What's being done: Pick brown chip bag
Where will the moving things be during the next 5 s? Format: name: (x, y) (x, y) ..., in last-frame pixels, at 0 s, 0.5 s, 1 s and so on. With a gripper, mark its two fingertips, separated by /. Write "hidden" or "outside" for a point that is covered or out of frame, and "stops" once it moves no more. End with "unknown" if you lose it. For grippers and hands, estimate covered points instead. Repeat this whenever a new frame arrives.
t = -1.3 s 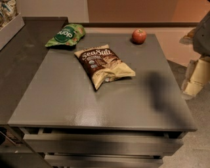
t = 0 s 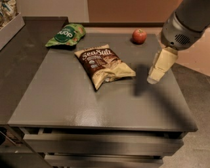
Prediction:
brown chip bag: (103, 65) (103, 65) (103, 65) (103, 65) (103, 65) (103, 65) (103, 65) (104, 63) (107, 60) (108, 54) (111, 43)
robot gripper: (152, 81)/(159, 38) (137, 80)/(146, 41) (123, 78)/(133, 43) (113, 78)/(124, 46) (110, 80)/(121, 49) (108, 82)/(119, 52) (107, 81)/(116, 58) (107, 77)/(112, 66) (111, 69)/(112, 65) (114, 58)/(115, 54) (117, 46)/(117, 42)

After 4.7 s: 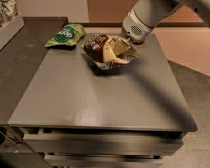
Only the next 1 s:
brown chip bag: (109, 52) (111, 39) (113, 28)
robot gripper: (115, 54)/(116, 51) (119, 42)/(119, 38) (123, 30)/(123, 26)

